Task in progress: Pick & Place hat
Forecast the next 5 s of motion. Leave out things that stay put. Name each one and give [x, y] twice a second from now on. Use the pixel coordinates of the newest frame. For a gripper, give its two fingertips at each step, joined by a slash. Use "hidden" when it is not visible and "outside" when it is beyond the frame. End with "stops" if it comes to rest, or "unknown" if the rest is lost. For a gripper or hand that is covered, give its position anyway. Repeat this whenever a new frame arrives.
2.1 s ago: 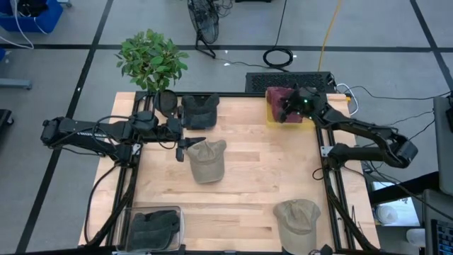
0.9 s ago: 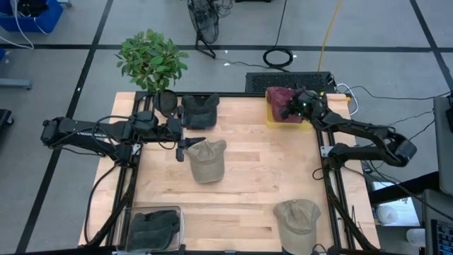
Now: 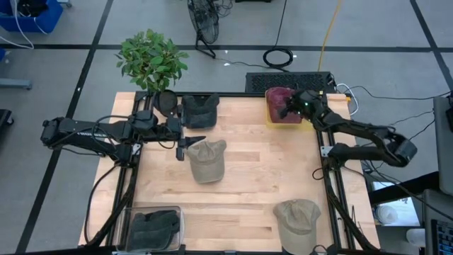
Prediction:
robot's right gripper: [283, 97]/[283, 97] [285, 104]/[285, 104] [286, 103]/[286, 103] [292, 95]/[292, 95] [294, 89]/[294, 89] [295, 97]/[295, 97] [296, 87]/[296, 87] [289, 95]/[289, 95] [287, 88]/[287, 88] [272, 102]/[272, 102] [267, 152]/[267, 152]

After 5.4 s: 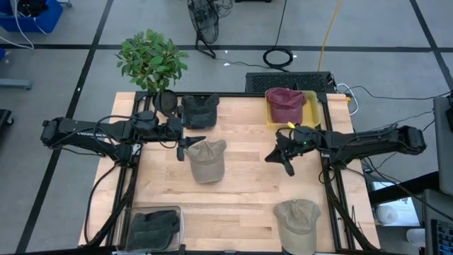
tan cap: [297, 225] [297, 225] [297, 225] [297, 225] [297, 225] [297, 226] [297, 226] [291, 219] [284, 210] [279, 170] [285, 122]
robot's right gripper: [264, 160]/[264, 160] [279, 189]/[278, 186] [291, 204]/[289, 199] [296, 219]/[295, 214] [302, 228]/[301, 223] [303, 232]/[303, 227] [302, 231]/[301, 226] [299, 228]/[299, 228] [287, 212]/[287, 212] [282, 169]/[282, 169] [288, 124]/[288, 124]

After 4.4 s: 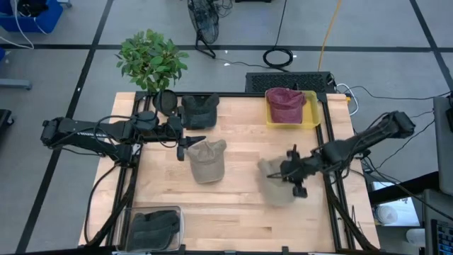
tan cap: [278, 180] [284, 131] [286, 108] stops
robot's left gripper: [207, 127]/[207, 137] [207, 128]/[207, 137] [207, 128]/[207, 137] [206, 129]/[207, 138] [206, 129]/[207, 138] [206, 129]/[207, 138] [206, 129]/[207, 138] [206, 130]/[207, 139] [213, 130]/[213, 139] stops
robot's right gripper: [282, 182]/[282, 182] [286, 132]/[286, 131] [285, 107]/[285, 107] [287, 103]/[287, 103] [286, 108]/[286, 107] [286, 110]/[287, 108] [281, 99]/[284, 95] [286, 96]/[289, 95] [289, 100]/[292, 99] [290, 100]/[293, 100] [283, 97]/[285, 95]

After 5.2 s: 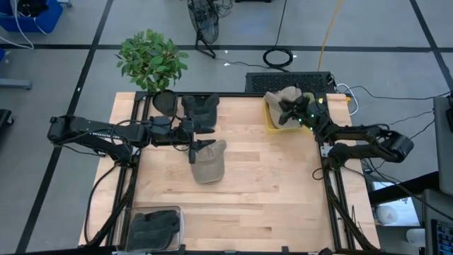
tan cap: [207, 161] [207, 161] [207, 161] [207, 161] [207, 161] [207, 160] [207, 159] [207, 158] [213, 157] [230, 156] [235, 153]
robot's left gripper: [216, 132]/[217, 140] [216, 131]/[217, 140] [216, 132]/[217, 141] [211, 141]/[211, 149] [206, 153]/[206, 160] [203, 155]/[204, 162] [201, 152]/[203, 159] [202, 155]/[203, 159] [210, 158]/[210, 159] [223, 155]/[223, 155] [227, 152]/[227, 153]
robot's right gripper: [278, 101]/[281, 99] [276, 105]/[278, 103] [268, 107]/[270, 105] [247, 128]/[248, 125] [256, 121]/[257, 118] [260, 112]/[261, 109] [261, 109]/[263, 106] [261, 110]/[262, 107] [261, 110]/[262, 107] [261, 131]/[261, 128] [262, 144]/[262, 140]

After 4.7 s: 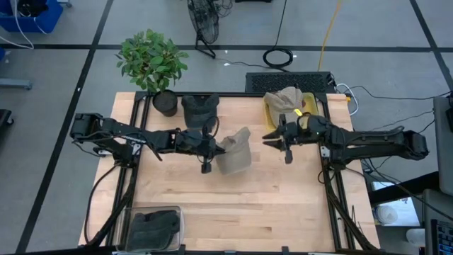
tan cap: [234, 152] [236, 153] [241, 152] [258, 161] [267, 170] [265, 171] [264, 171] [264, 170] [264, 169] [263, 168] [266, 149]
robot's left gripper: [225, 152]/[225, 152] [228, 153]/[228, 153] [232, 152]/[232, 152] [250, 159]/[250, 160] [264, 171]/[264, 171] [264, 169]/[264, 172] [250, 158]/[250, 162] [230, 148]/[231, 152] [223, 138]/[224, 142] stops
robot's right gripper: [262, 140]/[262, 137] [262, 143]/[262, 140] [265, 142]/[265, 138] [272, 139]/[272, 136] [276, 150]/[275, 147] [274, 160]/[273, 156] [269, 167]/[268, 159] [265, 172]/[264, 164] [264, 172]/[263, 167] [264, 169]/[264, 169] [264, 152]/[264, 152]

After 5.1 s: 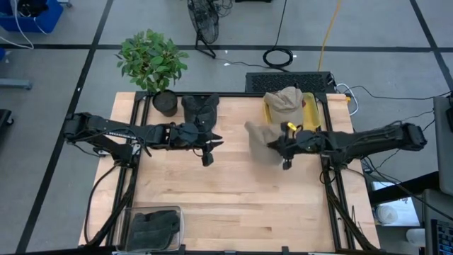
tan cap: [266, 144] [284, 113] [288, 108] stops
robot's left gripper: [222, 138]/[223, 142] [222, 138]/[223, 142] [222, 138]/[223, 142] [222, 138]/[223, 142] [222, 139]/[223, 143] [221, 139]/[222, 143] [225, 136]/[226, 140] [228, 126]/[229, 131] stops
robot's right gripper: [266, 145]/[266, 145] [277, 112]/[277, 112] [280, 110]/[280, 110] [280, 108]/[280, 107] [283, 106]/[283, 103] [283, 105]/[284, 104] [273, 126]/[275, 124] [281, 130]/[284, 129] [282, 128]/[285, 127] stops

